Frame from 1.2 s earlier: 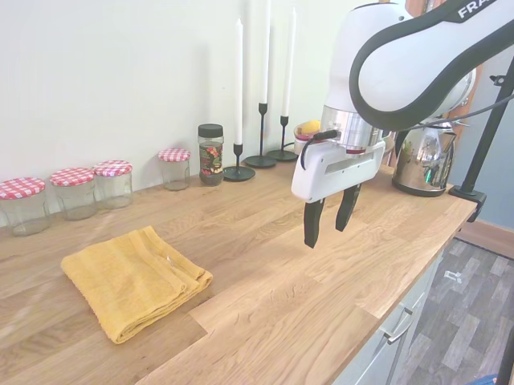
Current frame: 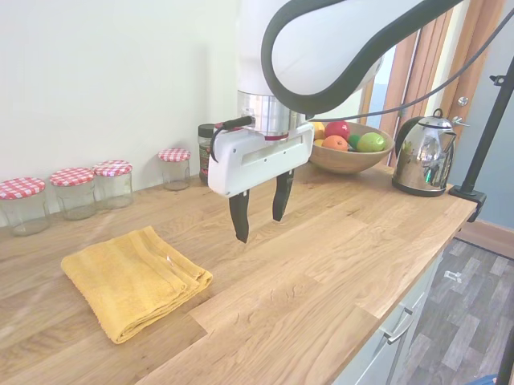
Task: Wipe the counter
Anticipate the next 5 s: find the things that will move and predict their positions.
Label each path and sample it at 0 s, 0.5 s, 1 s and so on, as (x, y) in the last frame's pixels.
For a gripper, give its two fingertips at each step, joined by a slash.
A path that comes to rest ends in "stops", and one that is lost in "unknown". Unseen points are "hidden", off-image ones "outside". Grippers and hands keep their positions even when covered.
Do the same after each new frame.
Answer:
folded yellow towel: (135, 281) (135, 281) (135, 281) (135, 281) (134, 280) (136, 278) (141, 274) (143, 272) (152, 264) (189, 244) (240, 221)
robot gripper: (243, 242)/(277, 221) (195, 248)/(234, 223) (177, 262)/(217, 234) (177, 280)/(215, 251) (174, 285)/(213, 256) (178, 280)/(208, 259) (186, 273)/(201, 262) (191, 269)/(197, 264) (198, 262)/(203, 258) (230, 244)/(234, 241) (275, 223)/(279, 221)

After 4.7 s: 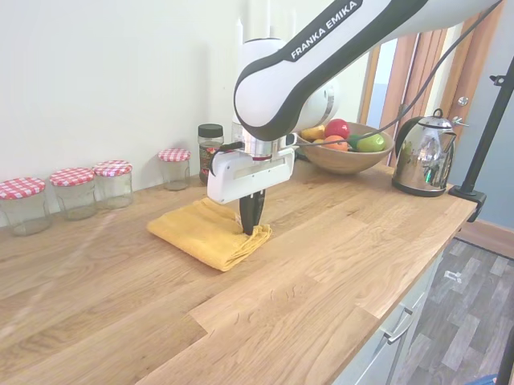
folded yellow towel: (211, 233) (259, 213) (274, 208) (288, 202) (293, 200) (262, 208) (216, 229) (172, 245) (155, 252) (152, 255) (150, 257)
robot gripper: (249, 235)/(253, 232) (292, 216)/(296, 213) (306, 211)/(309, 209) (320, 206)/(323, 204) (325, 204)/(328, 202) (293, 214)/(297, 211) (244, 235)/(249, 233) (197, 256)/(201, 252) (182, 261)/(188, 258) (179, 263)/(186, 259) (176, 263)/(185, 258)

